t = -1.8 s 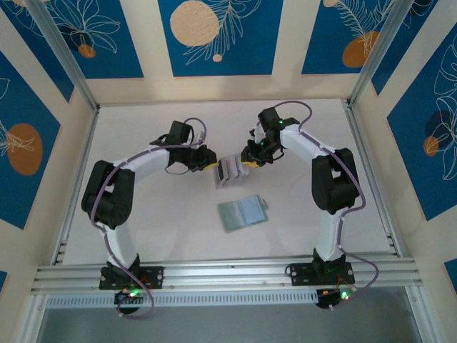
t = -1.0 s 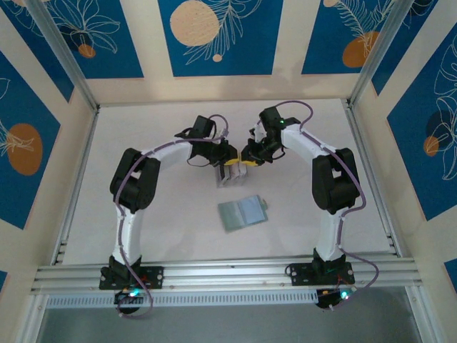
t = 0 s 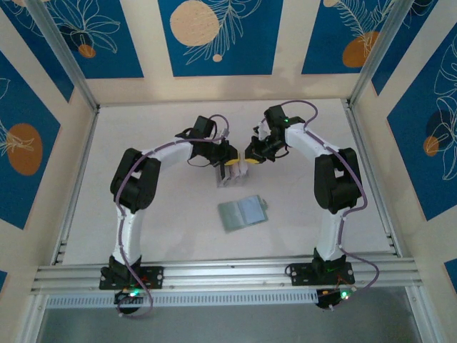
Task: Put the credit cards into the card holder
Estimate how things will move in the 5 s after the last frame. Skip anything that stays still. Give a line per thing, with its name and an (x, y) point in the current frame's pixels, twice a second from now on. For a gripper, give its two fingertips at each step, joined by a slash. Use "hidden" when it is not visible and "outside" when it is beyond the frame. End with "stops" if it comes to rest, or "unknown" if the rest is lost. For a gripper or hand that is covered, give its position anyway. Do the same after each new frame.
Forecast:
silver patterned credit card: (243, 164) (245, 161) (248, 158) (251, 162) (250, 183) (249, 201) (250, 206) (249, 208) (246, 215) (242, 217) (239, 218)
robot's left gripper: (239, 161)/(240, 160) (239, 161)/(240, 161) (239, 161)/(240, 160) (231, 148)/(233, 147) (225, 193)/(227, 193) (227, 217)/(230, 217) (233, 214)/(236, 214) (231, 217)/(233, 217) (229, 219)/(230, 219) (224, 217)/(224, 217) (219, 216)/(220, 216)
robot's right gripper: (245, 160)/(246, 160) (249, 159)/(249, 159) (254, 155)/(254, 155) (259, 153)/(259, 153) (260, 171)/(260, 171) (253, 201)/(254, 201) (255, 204)/(255, 204) (253, 205)/(254, 205) (250, 212)/(250, 212) (248, 215)/(248, 216) (241, 214)/(242, 215)

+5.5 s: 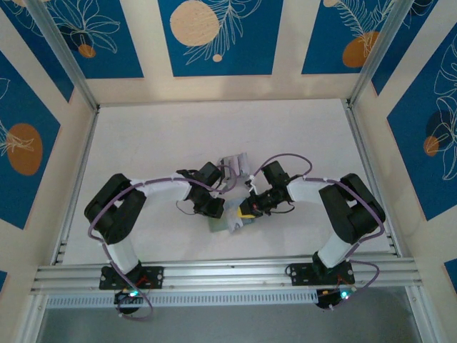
silver patterned credit card: (235, 219) (234, 217) (233, 216) (233, 215) (231, 215) (228, 215) stops
robot's left gripper: (218, 216)/(219, 216) (217, 216)/(218, 216) (217, 216)/(218, 216) (217, 216)/(217, 216) (216, 216)/(217, 217) (213, 220)/(215, 220) (211, 218)/(213, 219) (206, 222)/(207, 222) stops
robot's right gripper: (238, 215)/(238, 215) (238, 212)/(238, 212) (238, 211)/(238, 211) (237, 212)/(237, 212) (235, 210)/(235, 210) (233, 211)/(233, 211) (231, 211)/(231, 212) stops

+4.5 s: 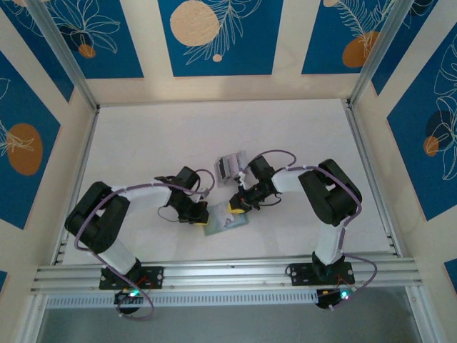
silver patterned credit card: (225, 216) (225, 216) (225, 216) (224, 217) (224, 217) (225, 218) (225, 217) (224, 218) (222, 220) (220, 222) (219, 224)
green card holder wallet: (224, 218) (224, 218) (224, 218) (224, 218) (224, 219) (225, 219) (225, 219) (224, 220) (222, 222) (219, 224) (217, 226)
robot's right gripper: (228, 211)/(228, 211) (228, 211)/(228, 211) (227, 211)/(228, 211) (228, 212)/(228, 212) (228, 212)/(229, 213) (230, 215)/(230, 215) (230, 214)/(230, 215) (229, 214)/(229, 214) (228, 214)/(228, 214) (224, 219)/(224, 219) (223, 222)/(224, 222)

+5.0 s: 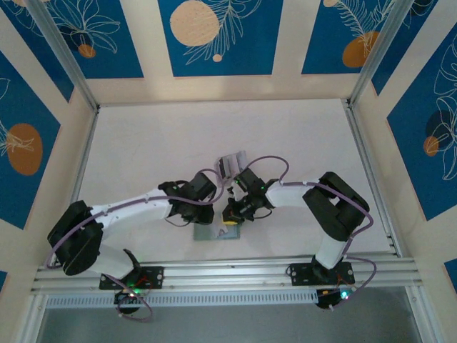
silver patterned credit card: (219, 224) (219, 224) (219, 224) (219, 225) (219, 225) (219, 225) (217, 226) (214, 225) (211, 225) stops
robot's left gripper: (205, 218)/(209, 219) (197, 223)/(201, 223) (198, 224)/(201, 224) (198, 224)/(201, 224) (198, 224)/(201, 224) (198, 224)/(201, 224) (197, 225)/(200, 225) (197, 225)/(200, 225) (198, 224)/(201, 224) (194, 227)/(199, 226) (194, 235)/(194, 235)

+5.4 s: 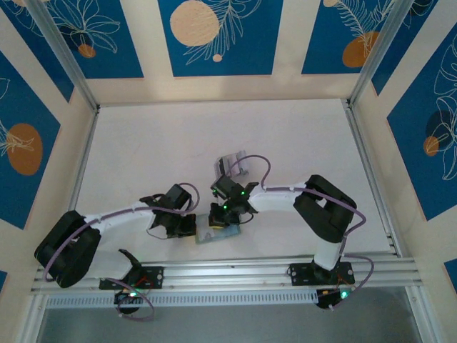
robot's right gripper: (211, 226)/(212, 226) (221, 222)/(226, 222) (237, 215)/(243, 214) (225, 213)/(232, 211) (225, 221)/(231, 217) (227, 219)/(228, 218) (219, 223)/(220, 223) (217, 217)/(223, 213) (222, 218)/(229, 214) (223, 218)/(226, 216) (222, 218)/(223, 218)

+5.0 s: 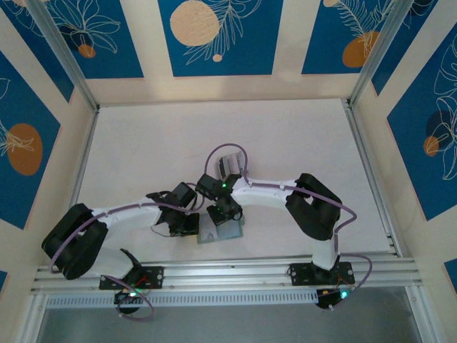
robot's left gripper: (196, 236)/(196, 236) (197, 236)/(197, 236) (198, 237)/(199, 236) (197, 234)/(201, 233) (186, 238)/(191, 237) (189, 225)/(198, 223) (221, 179)/(229, 177) (228, 170)/(233, 167) (232, 165)/(235, 164) (235, 164)/(237, 163) (237, 161)/(238, 160)
robot's right gripper: (222, 218)/(223, 218) (212, 219)/(215, 218) (200, 220)/(210, 220) (196, 217)/(208, 218) (178, 203)/(191, 203) (232, 168)/(244, 171) (250, 155)/(259, 158) (242, 149)/(248, 153) (241, 151)/(246, 154) (240, 155)/(245, 158) (242, 156)/(249, 160)

